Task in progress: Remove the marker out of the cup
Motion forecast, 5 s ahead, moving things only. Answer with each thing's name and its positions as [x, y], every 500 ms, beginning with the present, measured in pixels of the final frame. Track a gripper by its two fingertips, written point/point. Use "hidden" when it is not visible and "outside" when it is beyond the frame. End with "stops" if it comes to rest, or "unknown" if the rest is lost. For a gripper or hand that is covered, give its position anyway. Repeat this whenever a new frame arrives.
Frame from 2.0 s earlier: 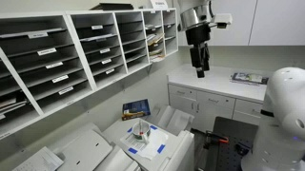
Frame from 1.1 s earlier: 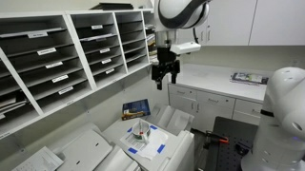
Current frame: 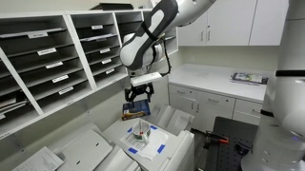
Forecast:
gripper: [148, 101]/[134, 106] [149, 105]/[135, 110] [151, 109]/[138, 114] [149, 116]/[137, 121] [146, 122]/[140, 124] [143, 125]/[136, 127] [142, 124]/[135, 125] [142, 124]/[137, 125] stops

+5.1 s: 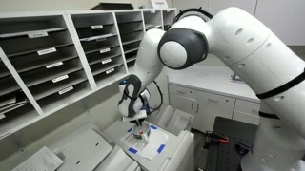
marker with red cap: [140, 128] [140, 128] [140, 128] [140, 128] [140, 129] [140, 128] [141, 125] [149, 121] [158, 128] [158, 140] [158, 144]
gripper: [141, 124]/[138, 125] [141, 124]/[138, 125] [141, 124]/[138, 125] [141, 124]/[138, 125] [145, 127]/[137, 129] [141, 127]/[138, 127] [141, 120]/[138, 121] [150, 117]/[147, 118] [162, 127]/[159, 128] [160, 137]/[157, 137] [160, 132]/[150, 131]

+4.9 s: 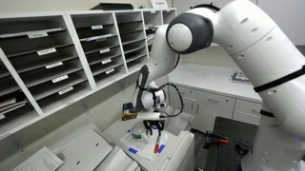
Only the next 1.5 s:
gripper: [160, 135]/[152, 134] [159, 122]/[146, 124] [160, 117]/[147, 121] [161, 117]/[148, 121]

